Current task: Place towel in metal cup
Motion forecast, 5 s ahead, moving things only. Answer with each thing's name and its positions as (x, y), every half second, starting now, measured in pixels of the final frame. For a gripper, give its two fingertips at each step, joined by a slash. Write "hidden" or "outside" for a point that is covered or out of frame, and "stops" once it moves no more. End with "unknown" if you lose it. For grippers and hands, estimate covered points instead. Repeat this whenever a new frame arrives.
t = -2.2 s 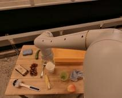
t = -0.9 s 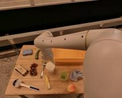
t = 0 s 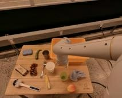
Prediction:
blue-gray towel: (77, 75) (77, 75) (77, 75) (77, 75) (77, 75) (77, 76) (76, 76) (76, 77) (77, 77) (77, 72) (70, 64)
robot's right gripper: (56, 66)/(67, 68) (61, 69)/(72, 72) (69, 72)/(80, 76) (79, 75)/(90, 81) (77, 73)/(88, 78) (74, 70)/(84, 74) (72, 72)/(82, 76) (73, 74)/(80, 76) (77, 75)/(77, 75) (77, 70)/(78, 70) (71, 62)/(72, 62)

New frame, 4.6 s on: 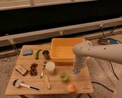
blue-gray towel: (76, 70) (68, 63) (60, 55) (53, 50) (50, 49) (47, 50) (46, 51) (45, 52) (46, 52) (46, 51) (46, 51)
robot's right gripper: (76, 69)/(77, 69) (69, 61)/(70, 61) (59, 53)/(60, 53) (53, 48)/(54, 48) (49, 48)/(50, 48) (47, 49)/(47, 49) (45, 50)/(46, 50) (43, 52)/(48, 50) (40, 53)/(51, 49) (40, 53)/(51, 50) (40, 50)/(52, 47)

